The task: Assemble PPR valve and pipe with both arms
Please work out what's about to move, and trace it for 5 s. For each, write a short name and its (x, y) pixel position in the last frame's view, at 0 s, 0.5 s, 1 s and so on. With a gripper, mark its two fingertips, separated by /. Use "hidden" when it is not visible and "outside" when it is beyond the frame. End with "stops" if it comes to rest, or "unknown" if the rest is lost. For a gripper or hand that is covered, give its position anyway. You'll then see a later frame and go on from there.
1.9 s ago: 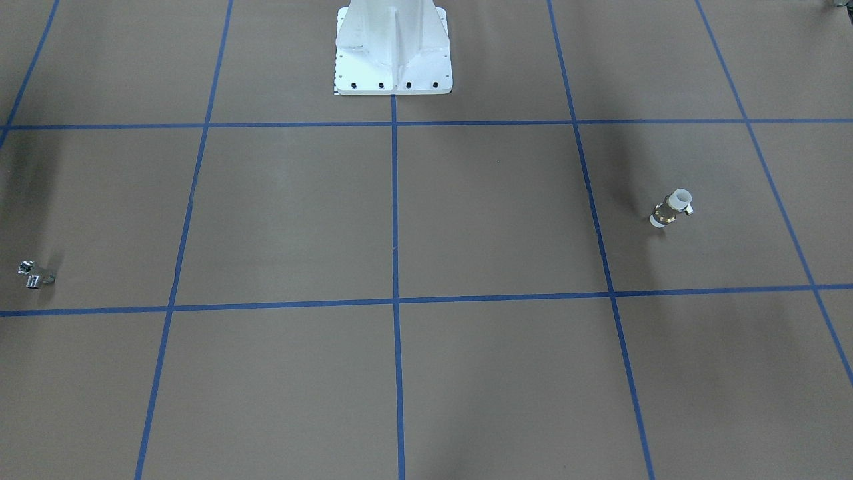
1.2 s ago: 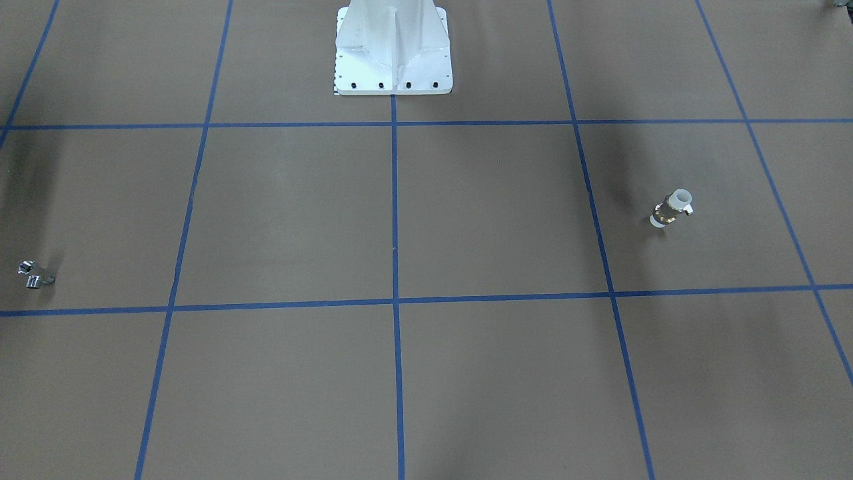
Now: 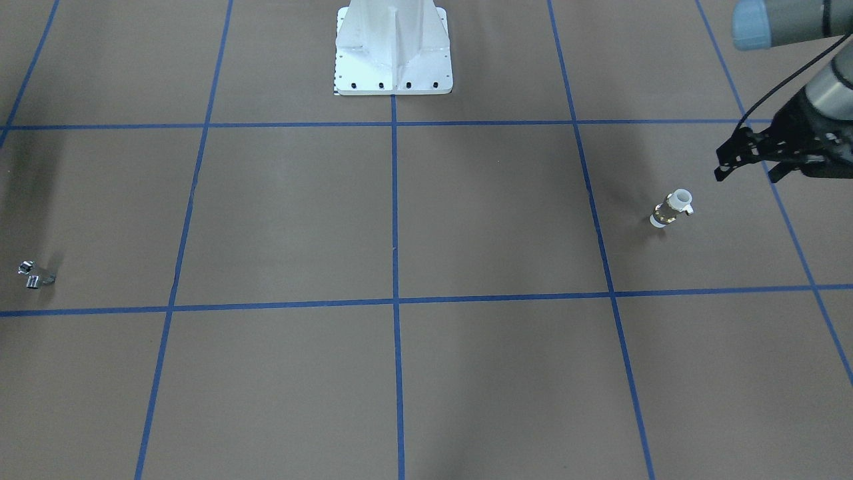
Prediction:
white and brass PPR valve: (672, 208) (672, 208) (672, 208) (672, 208) (672, 208) (672, 208) (668, 208) (630, 210) hidden hidden hidden
robot's left gripper: (771, 180)/(720, 178) (710, 181)/(662, 183) (706, 198)/(659, 198) (703, 202)/(659, 202) (692, 202)/(653, 202) (686, 204)/(655, 204) (679, 204)/(658, 204) (651, 197)/(627, 199) (571, 213)/(545, 215) (439, 216)/(413, 218) (405, 242)/(380, 245)

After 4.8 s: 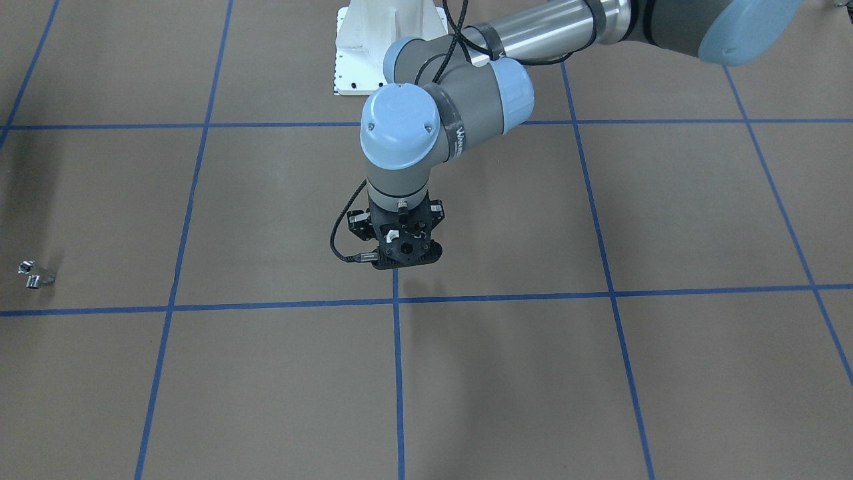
robot's left gripper: (409, 237)/(384, 239) (401, 242)/(377, 244) (402, 240)/(378, 242) (404, 240)/(381, 242) (403, 240)/(380, 242) (406, 240)/(379, 243) (417, 235)/(367, 238) (480, 226)/(428, 226) (585, 239)/(533, 235) (600, 239)/(549, 235) (600, 238)/(548, 235)
robot's right gripper: outside outside outside outside outside outside outside outside outside (13, 247)/outside (45, 258)/outside

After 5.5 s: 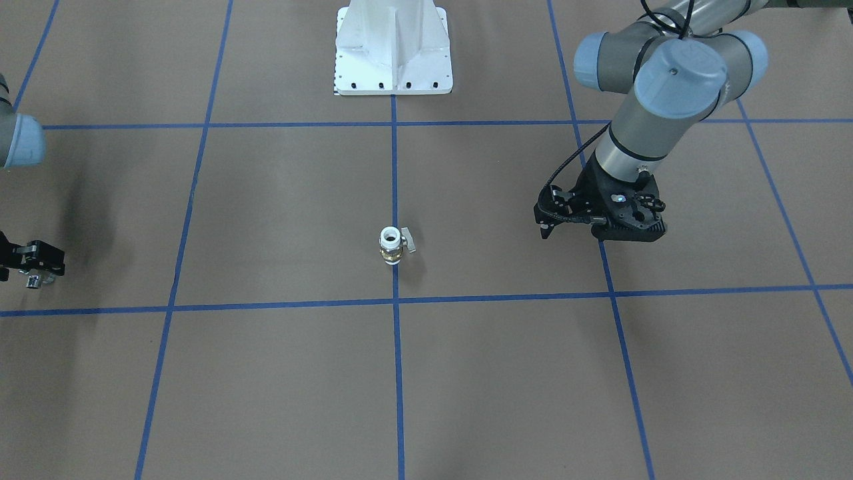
small chrome pipe fitting: (33, 275) (33, 275) (33, 275) (32, 280) (30, 291) (28, 301) (27, 307) hidden hidden hidden hidden
robot's left gripper: (599, 238)/(547, 234) (597, 237)/(544, 234) (596, 236)/(544, 233) (596, 236)/(544, 233) (596, 236)/(544, 233) (599, 237)/(547, 233) (608, 237)/(556, 234) (625, 240)/(573, 235) stops
robot's right gripper: (61, 269)/(6, 275) (55, 270)/(13, 273) (50, 271)/(21, 273) (48, 270)/(25, 272) (47, 272)/(30, 273) (29, 289)/(11, 290) (87, 298)/(66, 297) (294, 274)/(275, 270) (407, 241)/(390, 237) (411, 239)/(395, 235) (402, 239)/(386, 235)

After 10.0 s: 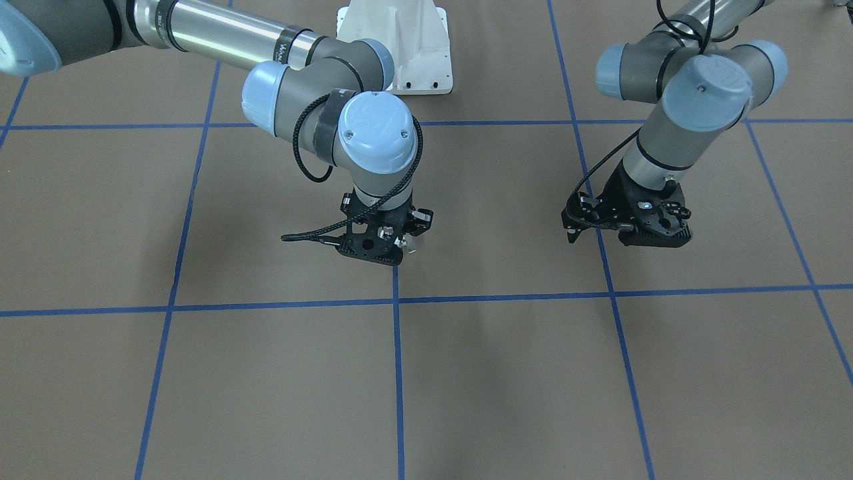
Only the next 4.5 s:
robot's left gripper: (625, 243)/(574, 239) (625, 243)/(574, 239) (640, 239)/(588, 234) (765, 239)/(707, 226) outside/(831, 198) outside/(845, 184) outside outside stops
robot's right gripper: (399, 235)/(377, 231) (414, 236)/(365, 225) (387, 224)/(331, 214) (156, 224)/(86, 229) outside outside outside outside stops

